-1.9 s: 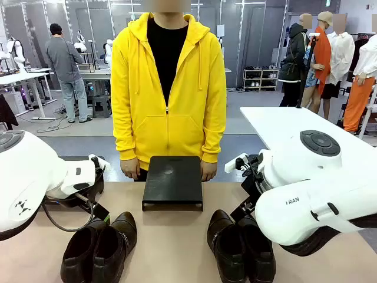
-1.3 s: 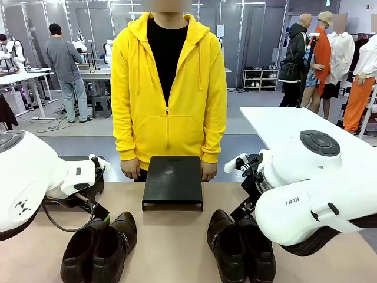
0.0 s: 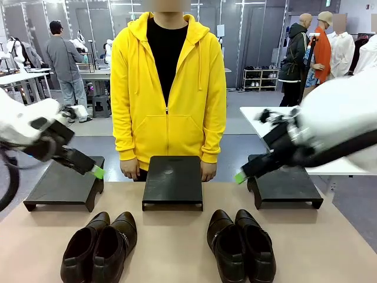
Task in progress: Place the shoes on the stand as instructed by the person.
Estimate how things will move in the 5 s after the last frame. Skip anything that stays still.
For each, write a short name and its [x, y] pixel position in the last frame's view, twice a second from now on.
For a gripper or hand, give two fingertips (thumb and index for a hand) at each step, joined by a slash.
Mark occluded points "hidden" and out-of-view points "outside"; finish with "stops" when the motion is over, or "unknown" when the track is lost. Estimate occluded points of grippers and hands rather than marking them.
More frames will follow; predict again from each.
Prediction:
hand on the left: [139, 175]/[135, 179] [139, 175]/[135, 179] [140, 174]/[137, 179] [140, 171]/[136, 175] [140, 168]/[136, 172] [118, 77]/[112, 78] [90, 109]/[79, 116] [83, 147]/[73, 159] [84, 145]/[73, 156] [85, 142]/[74, 152] [87, 139]/[76, 147]
hand on the right: [202, 176]/[204, 181] [202, 176]/[204, 181] [202, 176]/[204, 181] [206, 175]/[208, 181] [210, 175]/[212, 180] [207, 178]/[210, 183] [203, 177]/[206, 182] [201, 177]/[203, 182] [201, 177]/[204, 182] [203, 178]/[205, 182] [205, 178]/[208, 183]
robot's left gripper: [101, 175]/[87, 170] [23, 140]/[30, 154] outside outside outside outside outside outside outside outside [58, 155]/[26, 159]
robot's right gripper: [255, 177]/[237, 180] [321, 177]/[323, 163] outside outside stops

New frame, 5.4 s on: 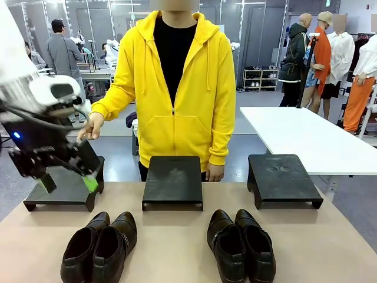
pair of black dress shoes: [99, 249] [99, 249] [99, 249] [99, 249] [99, 249] [99, 249] [99, 249] [99, 249] [97, 247] [91, 238] [78, 223]
robot's left gripper: [93, 190]/[55, 191] [99, 228]/[61, 230] [108, 232]/[73, 234] [109, 231]/[74, 233] [111, 235]/[77, 238] [113, 246]/[81, 247] [102, 256]/[93, 256] [97, 259]/[97, 259] [97, 259]/[94, 258] [84, 241]/[81, 241] [75, 227]/[72, 227]

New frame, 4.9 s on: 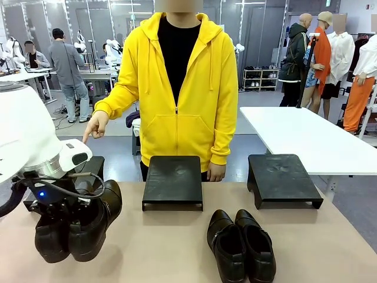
pair of black dress shoes: [78, 222] [77, 226] [72, 200] [59, 178] [56, 168] [62, 166] [63, 167] [63, 171] [62, 174] stops
hand on the left: [94, 135]/[84, 143] [94, 134]/[83, 143] [94, 133]/[83, 142] [95, 129]/[83, 137] [95, 127]/[83, 134] [96, 125]/[83, 133] [96, 125]/[84, 133] [97, 125]/[85, 134] [97, 126]/[85, 136] [105, 129]/[97, 140] [126, 148]/[126, 155]
robot's left gripper: [75, 227]/[72, 227] [74, 231]/[71, 231] [70, 210]/[67, 210] [47, 182]/[45, 182] [51, 172]/[49, 172] [57, 173]/[55, 173] [59, 176]/[57, 175] [58, 178]/[55, 177] [65, 174]/[44, 171] [65, 170]/[42, 167] [66, 170]/[42, 167]

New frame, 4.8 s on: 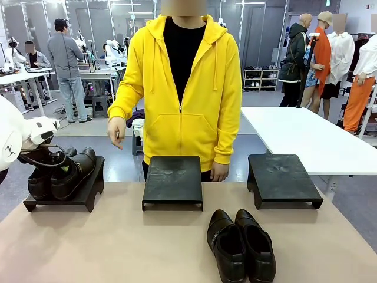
hand on the left: [120, 140]/[122, 149] [134, 160]/[133, 165] [142, 173]/[139, 176] [141, 176]/[138, 180] [139, 179]/[136, 183] [137, 179]/[134, 182] [135, 179]/[131, 182] [132, 173]/[129, 177] [122, 141]/[121, 147] [126, 100]/[129, 109] [137, 113]/[139, 124]
hand on the right: [211, 177]/[214, 182] [211, 177]/[213, 182] [209, 176]/[211, 181] [206, 176]/[209, 181] [203, 175]/[206, 180] [203, 176]/[205, 180] [202, 176]/[204, 181] [202, 176]/[204, 181] stops
robot's left gripper: [65, 169]/[41, 166] [66, 170]/[42, 167] [66, 170]/[42, 167] [59, 161]/[35, 160] [24, 153]/[4, 161] outside outside outside outside stops

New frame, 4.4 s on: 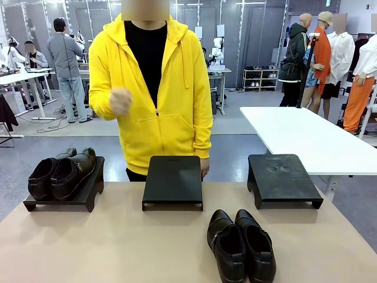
hand on the left: [124, 97]/[127, 106] [135, 110]/[137, 121] [146, 124]/[147, 137] [157, 137]/[157, 153] [160, 136]/[159, 151] stops
hand on the right: [200, 173]/[202, 179] [200, 174]/[203, 179] [201, 174]/[203, 179] [201, 174]/[204, 179] [206, 174]/[208, 179] [208, 174]/[211, 180] stops
robot's right gripper: outside outside outside outside [321, 172]/[296, 155] [287, 193]/[255, 188] [268, 224]/[236, 226] [262, 236]/[230, 240] [258, 242]/[227, 245] [243, 255]/[243, 255] [246, 257]/[239, 257]

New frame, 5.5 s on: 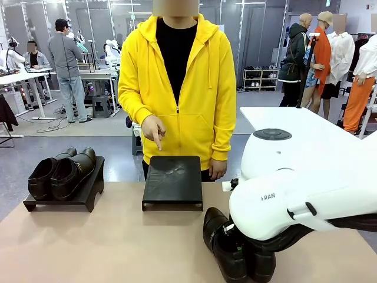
pair of black dress shoes: [240, 245] [242, 216] [243, 208] [243, 210] [223, 194] [202, 179] [183, 167] [176, 165] [174, 165] [173, 169] [173, 169]
hand on the left: [161, 136]/[160, 150] [161, 135]/[160, 149] [160, 133]/[160, 147] [159, 130]/[158, 144] [160, 129]/[158, 142] [158, 129]/[156, 142] [157, 129]/[155, 141] stops
robot's right gripper: [244, 252]/[241, 252] [249, 219]/[246, 219] [248, 212]/[245, 212] [248, 214]/[246, 214] [226, 198]/[223, 198] [199, 176]/[197, 176] [185, 173]/[183, 173] [176, 174]/[174, 174] [175, 172]/[173, 172] [175, 175]/[173, 175] [183, 171]/[163, 171]

